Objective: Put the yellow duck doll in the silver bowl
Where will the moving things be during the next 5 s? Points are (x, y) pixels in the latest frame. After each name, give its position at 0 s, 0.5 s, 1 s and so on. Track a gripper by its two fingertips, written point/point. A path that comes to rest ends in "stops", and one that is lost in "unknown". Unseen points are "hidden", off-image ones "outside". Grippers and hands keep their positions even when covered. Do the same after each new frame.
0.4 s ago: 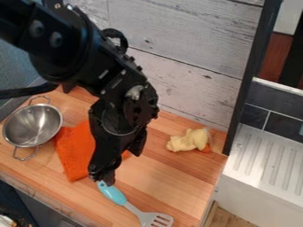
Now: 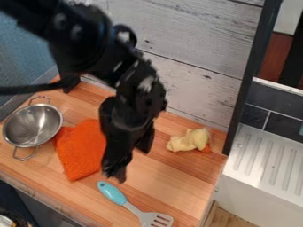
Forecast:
yellow plush duck doll: (190, 141) (190, 140) (191, 140) (191, 139) (193, 137) (169, 127) (128, 118) (59, 116) (23, 116) (18, 120) (20, 128)
black robot gripper: (121, 182)/(146, 152) (146, 172)/(166, 143) (171, 162)/(186, 134) (191, 153)/(202, 129) (197, 147)/(201, 137) (173, 136)/(178, 127) (132, 127)/(138, 118) (63, 124)/(69, 115) (29, 122)/(35, 113) (25, 127)/(31, 118) (25, 132)/(33, 113)

